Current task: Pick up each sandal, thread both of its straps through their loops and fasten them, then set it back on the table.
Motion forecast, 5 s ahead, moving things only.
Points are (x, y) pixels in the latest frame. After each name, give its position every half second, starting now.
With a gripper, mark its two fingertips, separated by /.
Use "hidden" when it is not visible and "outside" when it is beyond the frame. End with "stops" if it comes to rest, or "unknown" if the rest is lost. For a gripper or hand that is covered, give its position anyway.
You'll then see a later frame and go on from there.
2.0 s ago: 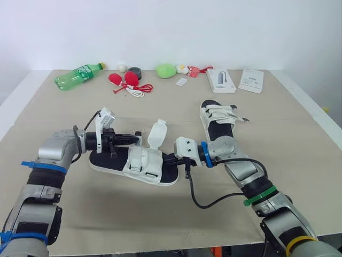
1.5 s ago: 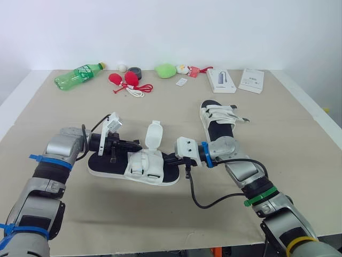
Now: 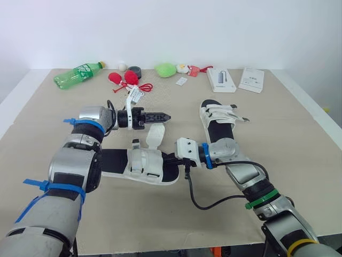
left gripper: (171, 117)/(170, 118) (170, 115)/(169, 116) (168, 120)/(167, 121) (164, 135)/(163, 136) (160, 150)/(158, 151) (152, 148)/(150, 155) (145, 141)/(140, 155) (145, 148)/(139, 160) (156, 175)/(149, 170) (168, 202)/(160, 179) (168, 195)/(165, 188)

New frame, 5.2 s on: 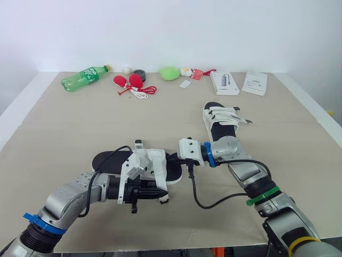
left gripper: (168, 193)/(167, 192) (154, 177)/(153, 178) (154, 146)/(152, 147) (160, 155)/(158, 156) (161, 159)/(160, 160) (160, 160)/(158, 161) (160, 162)/(158, 163) (161, 165)/(160, 166) (161, 166)/(160, 167) (162, 163)/(160, 164) (161, 170)/(159, 171)

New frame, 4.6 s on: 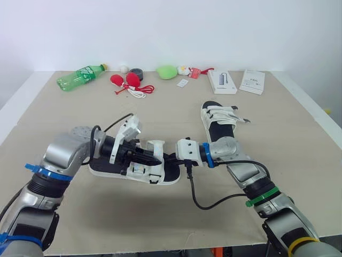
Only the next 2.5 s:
left gripper: (162, 162)/(160, 163) (161, 172)/(159, 172) (148, 186)/(150, 162) (152, 197)/(148, 173) (160, 201)/(151, 177) (161, 192)/(156, 181)

